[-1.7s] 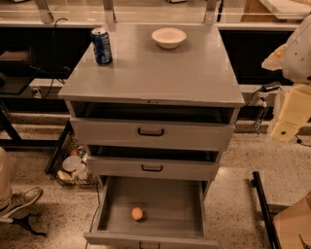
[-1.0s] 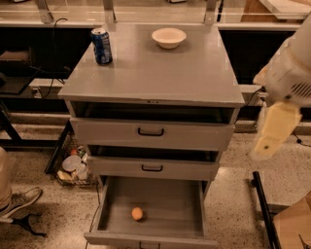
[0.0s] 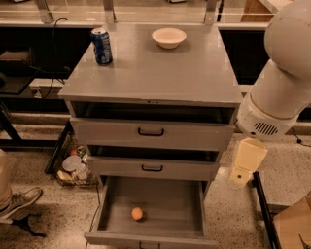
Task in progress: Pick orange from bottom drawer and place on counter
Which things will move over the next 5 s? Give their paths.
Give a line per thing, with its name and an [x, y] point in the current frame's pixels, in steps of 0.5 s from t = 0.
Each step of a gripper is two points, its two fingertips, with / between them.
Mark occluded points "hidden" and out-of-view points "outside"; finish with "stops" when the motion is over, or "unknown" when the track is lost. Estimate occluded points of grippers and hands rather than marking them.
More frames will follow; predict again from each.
robot gripper: [235, 185]/[239, 117] [206, 198]/[216, 141] [178, 211]/[193, 165] [157, 219]/[177, 180] [154, 217]/[173, 179] [149, 216]/[169, 183] [144, 217]/[163, 192] [139, 213]/[159, 198] [136, 211]/[156, 201] [133, 210]/[153, 204] [127, 208]/[149, 206]

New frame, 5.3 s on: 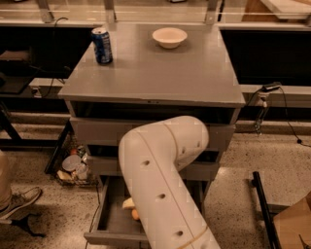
orange: [138, 213] hidden hidden hidden hidden hidden hidden [145, 207] [142, 211] [142, 211] [139, 203]
robot gripper: [123, 206]/[148, 207] [121, 208]/[148, 209] [125, 211]/[146, 211] [131, 213]/[144, 212] [133, 213]/[144, 211] [133, 212]/[145, 209] [136, 210]/[146, 206] [137, 208]/[148, 203] [134, 213]/[145, 206] [134, 213]/[144, 205] [131, 208]/[143, 200]

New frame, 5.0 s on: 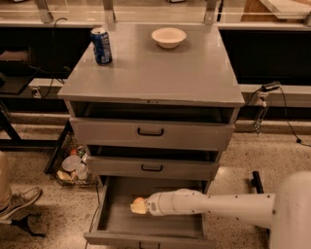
orange: [139, 203] [143, 194] [158, 180] [163, 179] [170, 174] [188, 147] [206, 120] [209, 106] [212, 92] [209, 76] [196, 67]
robot gripper: [131, 208]/[143, 200] [135, 199]/[147, 189] [150, 185]/[162, 175] [154, 184]/[167, 173] [160, 178]/[173, 167] [177, 152]/[190, 140] [194, 125]/[207, 112] [197, 111]/[211, 97] [199, 97]/[214, 82] [197, 81]/[212, 66] [184, 73]/[199, 57]

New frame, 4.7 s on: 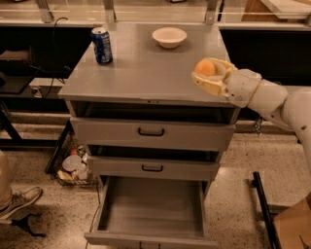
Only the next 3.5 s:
orange: [205, 70] [191, 66] [181, 67] [173, 72] [169, 75] [168, 78] [166, 81] [162, 84]
robot gripper: [192, 75]/[207, 59] [180, 72]/[194, 56] [171, 74]/[184, 59] [164, 78]/[176, 63] [160, 81]/[172, 66] [157, 85]/[168, 68] [156, 92]/[171, 64] [157, 97]/[176, 59]

